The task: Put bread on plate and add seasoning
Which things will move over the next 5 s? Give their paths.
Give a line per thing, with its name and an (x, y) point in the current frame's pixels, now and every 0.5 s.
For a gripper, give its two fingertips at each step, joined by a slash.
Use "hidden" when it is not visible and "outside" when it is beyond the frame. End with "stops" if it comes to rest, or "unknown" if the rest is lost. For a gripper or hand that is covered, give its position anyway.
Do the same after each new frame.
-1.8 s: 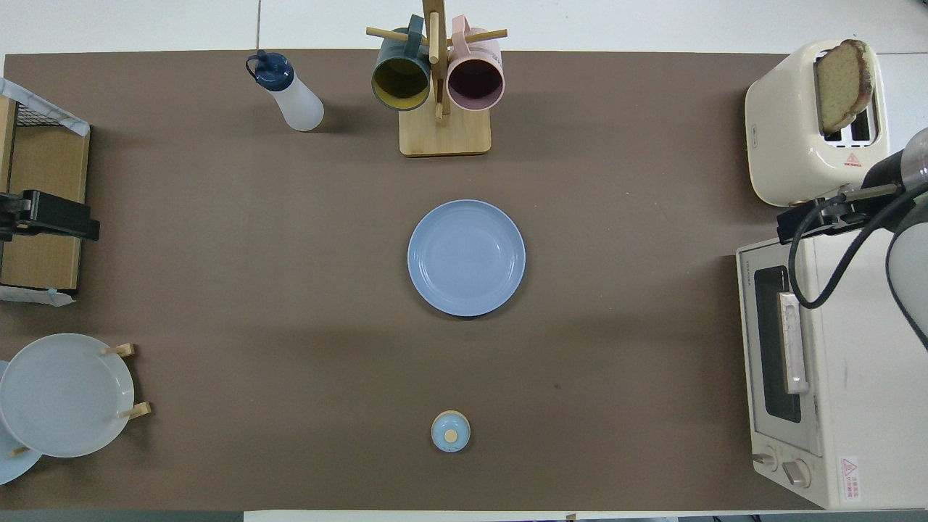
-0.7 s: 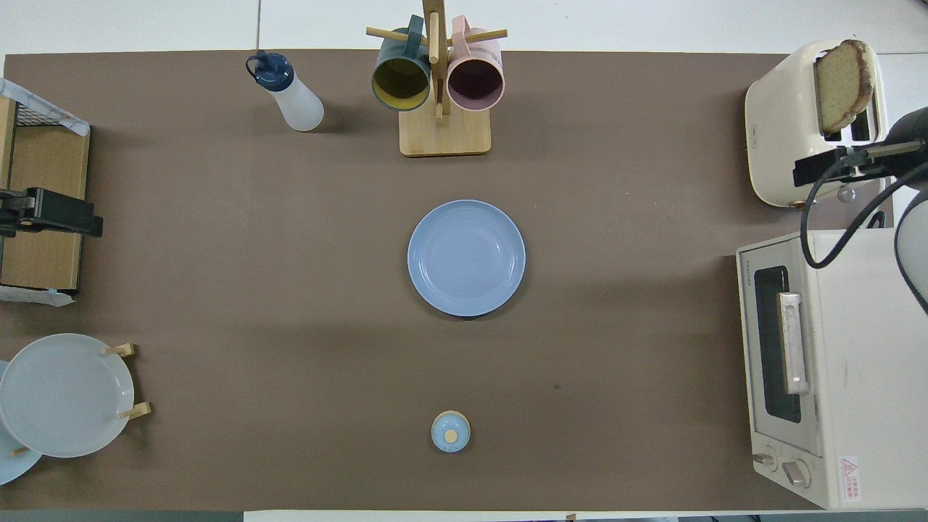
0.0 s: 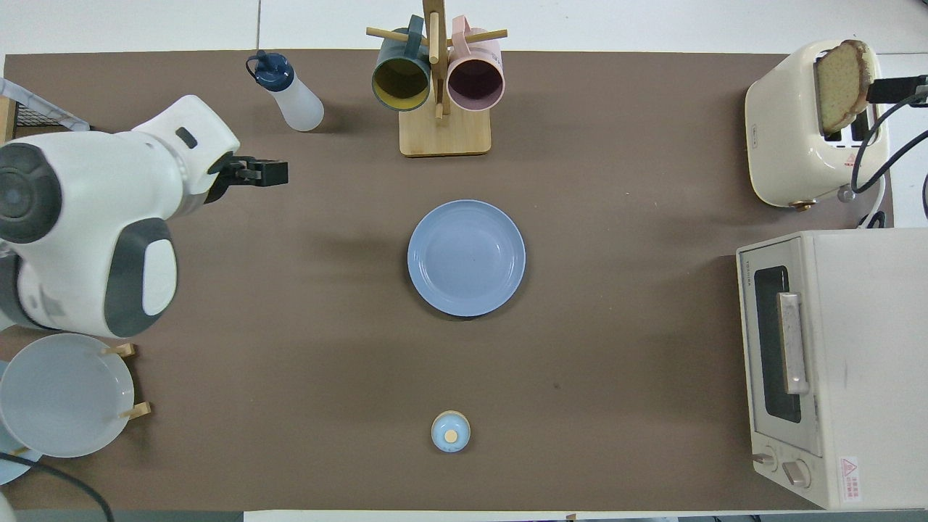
slice of bread: (838, 90) (838, 90) (838, 90) (824, 74) (754, 88) (612, 149) (516, 191) (460, 224) (465, 240) (481, 251) (489, 255)
seasoning bottle with blue cap: (289, 93) (289, 93) (289, 93) (289, 93) (289, 93) (289, 92) (289, 91) (290, 89) (290, 86) (270, 80) (251, 63)
robot's left gripper: (277, 164)/(216, 159) (330, 152)/(279, 150) (326, 122)/(275, 127) (325, 102)/(274, 107) (317, 97)/(267, 103) (317, 92)/(267, 98) (319, 90)/(269, 97) (319, 87)/(269, 93) (309, 85)/(280, 87) (281, 79)/(257, 82) (269, 61)/(243, 63)
robot's right gripper: outside/(877, 89) (909, 70)/(839, 71) (864, 79)/(847, 80) (890, 47)/(882, 48) (732, 61)/(725, 63) (620, 135)/(615, 135) (484, 181)/(479, 180) (475, 213)/(471, 213) (479, 235)/(474, 234) (497, 244)/(493, 243) (517, 252)/(510, 250)

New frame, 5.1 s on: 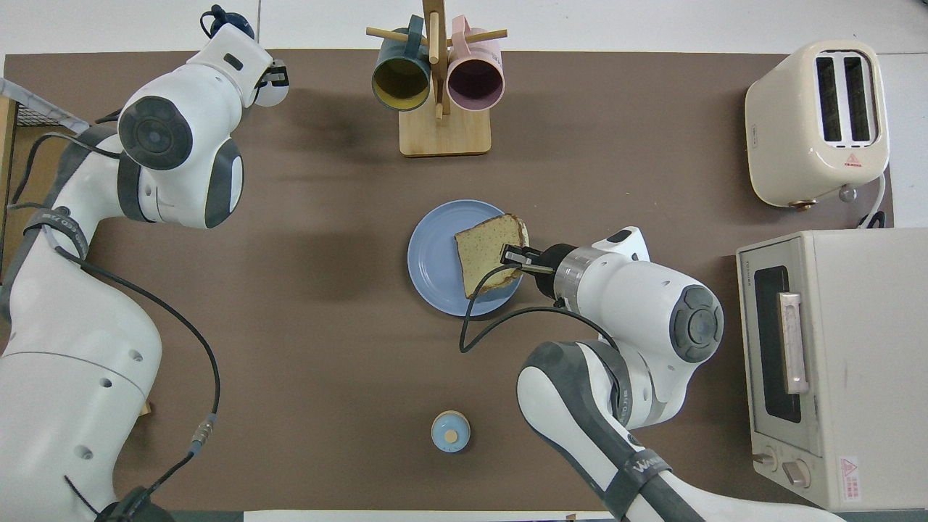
seasoning bottle with blue cap: (249, 61) (247, 81) (212, 145) (235, 273) (300, 340) (322, 361) (325, 365) (324, 365) (323, 365) (326, 353) (328, 345)
robot's left gripper: (267, 60)/(241, 62) (270, 88)/(240, 84) (223, 176)/(199, 153) (245, 312)/(237, 279) (300, 375)/(297, 341) (309, 394)/(307, 360) (313, 391)/(309, 357) (314, 391)/(310, 357) (313, 390)/(309, 355) (318, 377)/(312, 343) (320, 372)/(313, 338)
robot's right gripper: (519, 252)/(508, 249) (532, 254)/(486, 243) (541, 237)/(488, 225) (547, 249)/(487, 239) (524, 292)/(462, 264) (429, 314)/(372, 297) (388, 348)/(340, 339) (383, 358)/(341, 351) (365, 360)/(354, 358) (369, 343)/(359, 339) (374, 324)/(364, 319)

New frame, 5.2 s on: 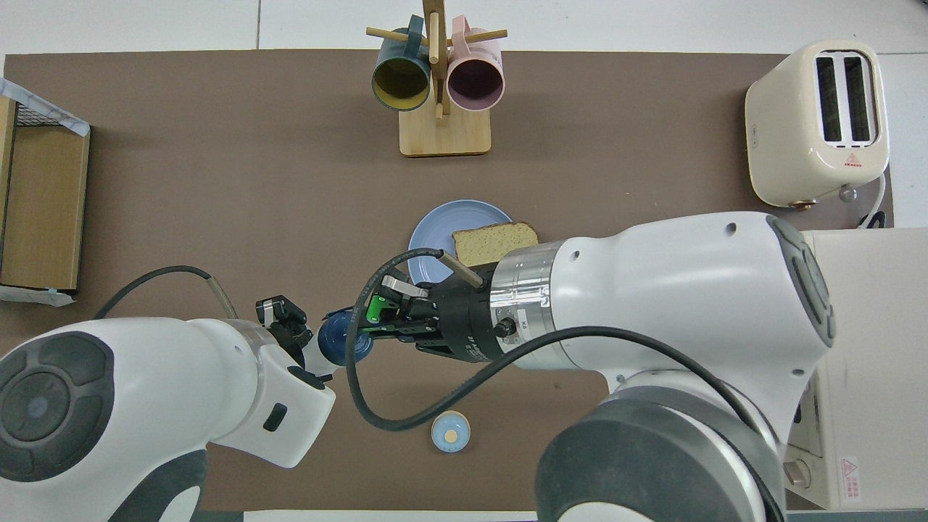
seasoning bottle with blue cap: (328, 345) (331, 363) (321, 363) (312, 338) (339, 298) (386, 269) (397, 257) (398, 249) (419, 258) (398, 234) (404, 228)
robot's left gripper: (322, 374)/(314, 339) (315, 389)/(309, 355) (301, 390)/(295, 356) (286, 356)/(279, 323) (340, 300)/(334, 269) (383, 283)/(382, 256) (374, 268)/(376, 241) (374, 245)/(384, 221) (406, 260)/(420, 237) (377, 231)/(389, 208) (389, 228)/(401, 204)
robot's right gripper: (378, 325)/(369, 319) (384, 296)/(377, 291) (431, 297)/(390, 264) (597, 263)/(529, 248) (792, 216)/(711, 215) (825, 239)/(747, 244) (834, 237)/(756, 241) (838, 231)/(759, 235) (841, 229)/(762, 235) (852, 237)/(773, 241) (856, 239)/(777, 246)

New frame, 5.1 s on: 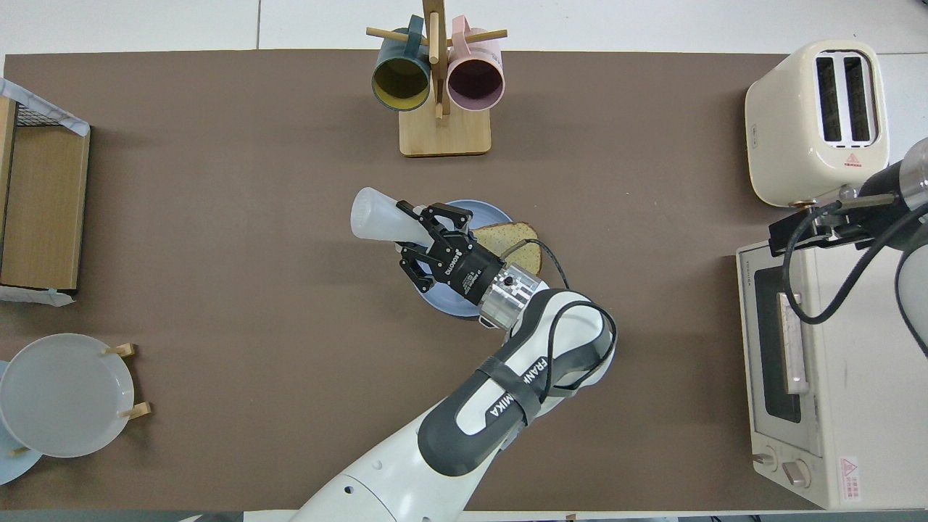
seasoning bottle with blue cap: (405, 228) (409, 230) (396, 221) (391, 223) (332, 182) (295, 110) (283, 87) (286, 88) stops
robot's left gripper: (397, 232)/(409, 209) (388, 228)/(399, 205) (367, 214)/(376, 190) (395, 236)/(403, 210) (323, 200)/(309, 171) (297, 126)/(268, 112) (299, 94)/(271, 88) (302, 89)/(277, 84) (301, 89)/(278, 84) (302, 91)/(281, 86) (306, 97)/(282, 91)

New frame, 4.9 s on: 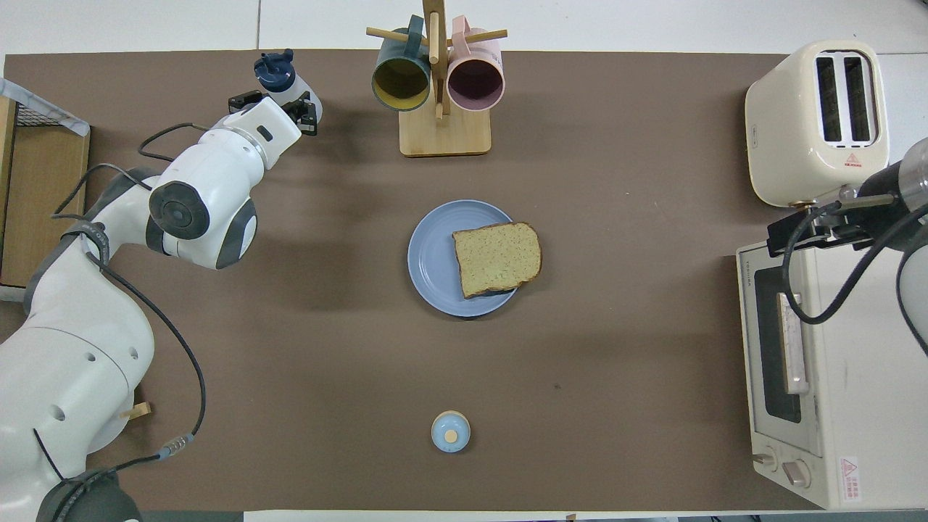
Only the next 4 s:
robot's left gripper: (304, 95)/(283, 90) (315, 105)/(264, 94) (312, 120)/(263, 109) (301, 152)/(251, 140) (348, 188)/(293, 171) (328, 169)/(262, 158) (182, 173)/(103, 160) (106, 245)/(22, 241) (120, 247)/(40, 244)

